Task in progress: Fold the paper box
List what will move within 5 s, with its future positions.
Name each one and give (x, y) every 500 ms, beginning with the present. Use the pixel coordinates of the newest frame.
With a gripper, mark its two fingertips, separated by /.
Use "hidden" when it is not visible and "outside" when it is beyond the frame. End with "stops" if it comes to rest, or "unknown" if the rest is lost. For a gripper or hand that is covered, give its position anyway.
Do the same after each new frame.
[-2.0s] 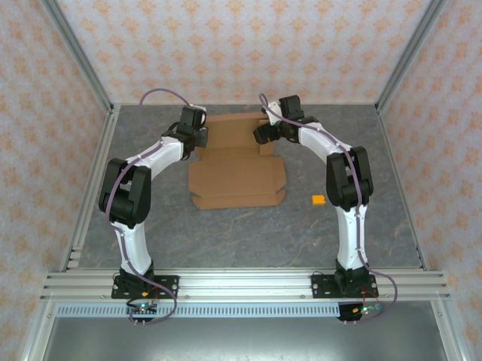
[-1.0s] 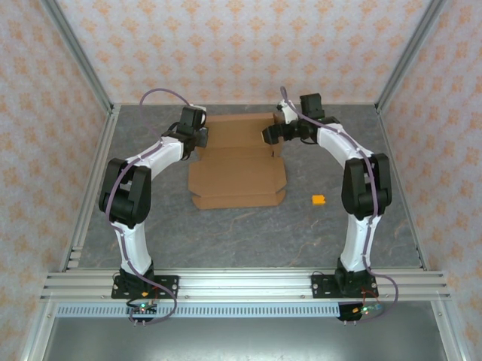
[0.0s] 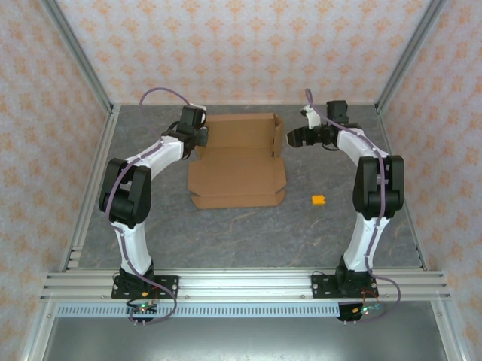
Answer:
robot's right gripper: (287, 138)/(301, 133) (278, 139)/(287, 135) (271, 139)/(278, 135) (266, 140)/(274, 134) (265, 136)/(272, 132) (267, 132)/(273, 130) (271, 130)/(276, 129) (274, 126)/(280, 126) (271, 130)/(284, 129) (265, 133)/(286, 131) (272, 145)/(296, 144)

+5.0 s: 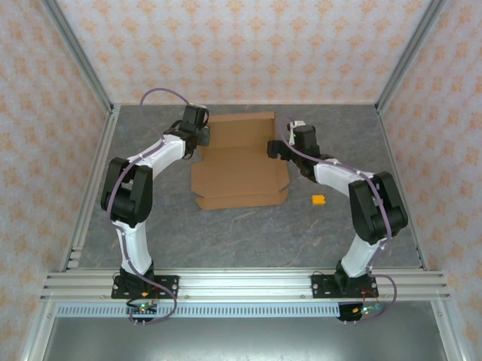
brown cardboard box: (240, 161) (240, 161) (240, 161) (240, 161) (238, 158) (237, 148) (239, 140) (238, 136) stops
robot's left gripper: (197, 132)/(198, 132) (192, 133)/(202, 134) (185, 140)/(203, 142) (185, 145)/(205, 145) (186, 149)/(205, 147) (209, 157)/(227, 162) (198, 150)/(218, 154) (188, 152)/(209, 155) (201, 167)/(222, 162) (211, 154)/(230, 143) (198, 140)/(217, 128)
robot's right gripper: (272, 145)/(296, 144) (277, 154)/(301, 156) (284, 167)/(304, 170) (283, 179)/(294, 183) (280, 174)/(282, 175) (277, 168)/(277, 169) (277, 160)/(277, 161) (274, 155)/(275, 163) (273, 153)/(274, 162) (271, 151)/(273, 161) (244, 156)/(248, 167)

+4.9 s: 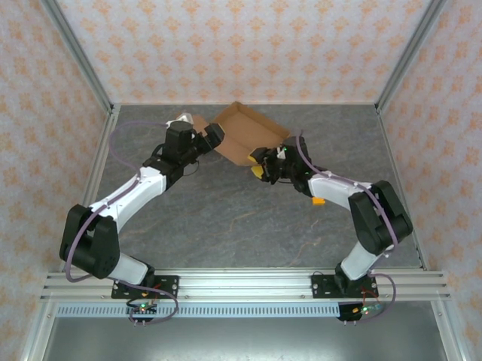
brown cardboard box: (239, 135) (235, 137) (234, 137) (234, 137) (227, 134) (223, 134) (219, 133) (219, 133) (220, 134) (222, 134) (225, 135)
robot's left gripper: (200, 142)/(219, 130) (189, 129)/(209, 118) (190, 130)/(210, 119) (193, 131)/(213, 121) (187, 126)/(209, 118) (170, 112)/(195, 107) (161, 96)/(187, 92) (150, 110)/(178, 105) (154, 165)/(178, 154) (163, 167)/(188, 159) (157, 154)/(178, 147)
robot's right gripper: (249, 157)/(253, 167) (235, 155)/(245, 172) (275, 134)/(295, 149) (271, 137)/(289, 147) (258, 154)/(274, 162) (242, 176)/(262, 182) (261, 124)/(283, 126) (260, 139)/(278, 137) (256, 164)/(271, 162) (287, 175)/(310, 178) (309, 182)/(333, 190)

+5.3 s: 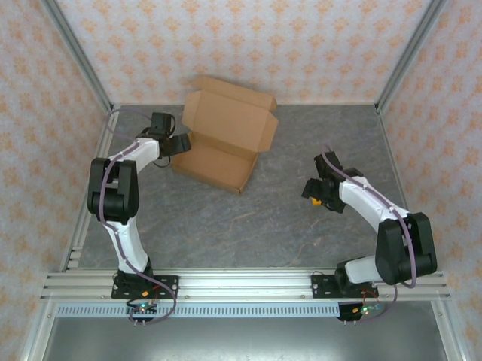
small orange block: (319, 200) (316, 198) (314, 196) (313, 195) hidden hidden hidden hidden (230, 164) (235, 162) (243, 162)
robot's left gripper: (163, 150)/(184, 144) (168, 152)/(188, 147) (168, 153)/(188, 147) (167, 151)/(187, 146) (166, 152)/(187, 147) (156, 151)/(176, 143) (155, 148)/(175, 139) (167, 146)/(185, 139) (177, 148)/(193, 142) (184, 158)/(200, 153) (190, 162)/(206, 158)
robot's right gripper: (310, 195)/(333, 204) (303, 195)/(320, 204) (307, 185)/(320, 191) (308, 190)/(319, 194) (307, 192)/(313, 193) (235, 153)/(243, 152) (222, 163)/(235, 161) (235, 160)/(252, 159) (252, 164)/(269, 167) (254, 166)/(266, 169) (264, 172)/(271, 173)

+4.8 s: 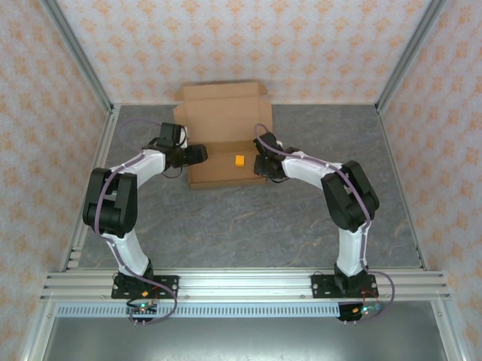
brown cardboard box: (224, 135) (231, 139) (237, 143) (243, 146) (249, 150) (249, 150) (249, 151) (249, 152) (249, 152) (243, 150) (244, 150)
small orange block: (240, 160) (247, 165) (252, 169) (257, 174) (261, 178) (262, 179) (262, 179) (262, 180) (261, 179) (255, 178) (255, 177)
robot's left gripper: (187, 159)/(204, 155) (191, 169)/(208, 166) (188, 170)/(205, 168) (188, 170)/(206, 168) (186, 169)/(204, 167) (190, 142)/(209, 141) (202, 124)/(211, 124) (205, 126)/(208, 126) (206, 127)/(206, 127) (200, 125)/(201, 125) (202, 124)/(202, 125)
robot's right gripper: (260, 168)/(268, 170) (271, 177)/(277, 178) (281, 189)/(287, 189) (281, 177)/(284, 177) (287, 184)/(289, 184) (288, 186)/(290, 186) (288, 185)/(290, 185) (288, 185)/(289, 185) (288, 184)/(290, 184) (280, 167)/(297, 167) (289, 127)/(305, 128)

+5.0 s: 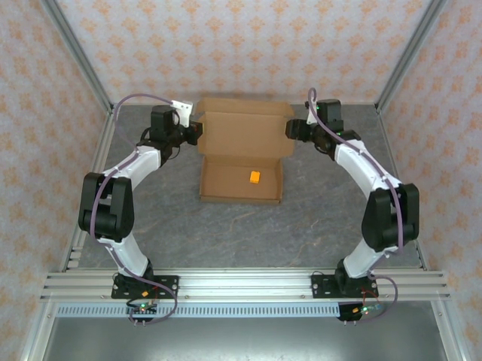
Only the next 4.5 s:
brown cardboard box: (244, 150) (245, 149) (247, 148) (248, 148) (249, 150) (250, 150) (250, 148) (251, 151) (252, 155) (253, 159)
small orange block: (255, 177) (256, 176) (259, 174) (261, 174) (262, 173) (263, 170) (263, 167) (264, 169) (265, 171) (266, 173)
robot's left gripper: (202, 124)/(202, 125) (202, 124)/(202, 125) (203, 124)/(203, 124) (206, 125)/(206, 125) (204, 129)/(205, 129) (204, 131)/(205, 131) (203, 130)/(203, 130) (202, 136)/(203, 136) (205, 141)/(205, 141) (206, 147)/(207, 147)
robot's right gripper: (290, 127)/(305, 129) (286, 128)/(295, 127) (288, 127)/(290, 127) (290, 126)/(290, 126) (289, 128)/(289, 128) (290, 128)/(290, 128) (291, 126)/(291, 126) (289, 129)/(289, 129) (289, 133)/(289, 133) (291, 135)/(291, 135)

